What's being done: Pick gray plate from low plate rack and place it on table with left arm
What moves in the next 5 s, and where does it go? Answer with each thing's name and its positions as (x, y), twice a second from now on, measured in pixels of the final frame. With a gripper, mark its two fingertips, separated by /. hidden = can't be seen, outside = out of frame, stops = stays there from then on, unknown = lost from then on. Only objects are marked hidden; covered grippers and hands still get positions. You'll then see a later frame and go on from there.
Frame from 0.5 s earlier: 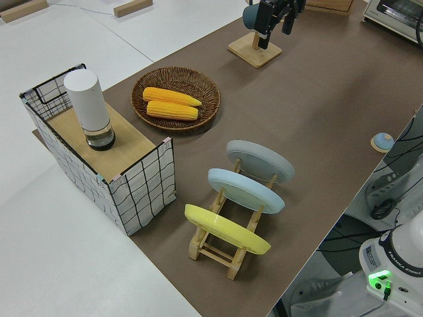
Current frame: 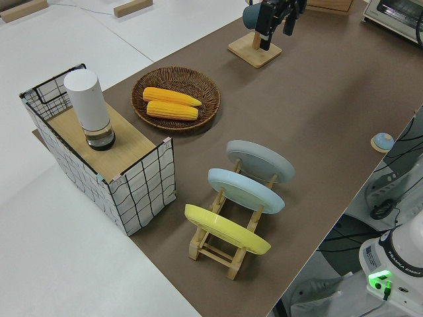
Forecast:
gray plate: (260, 162) (260, 162) (260, 162) (260, 162) (260, 162) (261, 160) (263, 151) (264, 141) (270, 129) (287, 106) (304, 84)
black robot gripper: (264, 50)/(288, 34) (256, 86)/(278, 68) (248, 123)/(268, 103) (248, 146)/(264, 126) (252, 159)/(262, 144) (255, 167)/(261, 156) (257, 157)/(262, 148) (259, 147)/(263, 140) (264, 133)/(268, 128) (279, 111)/(284, 106) (293, 88)/(300, 85)

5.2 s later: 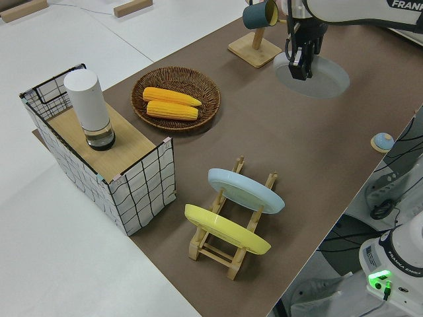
gray plate: (311, 75) (312, 83) (311, 91) (310, 99) (307, 106) (302, 114) (296, 121) (293, 125) stops
black robot gripper: (299, 79)/(307, 76) (298, 89)/(305, 85) (297, 96)/(304, 93) (296, 103)/(304, 100) (294, 107)/(302, 102) (288, 107)/(300, 96) (282, 108)/(297, 91) (276, 93)/(293, 73) (269, 61)/(288, 42) (267, 43)/(287, 25) (270, 41)/(290, 24)

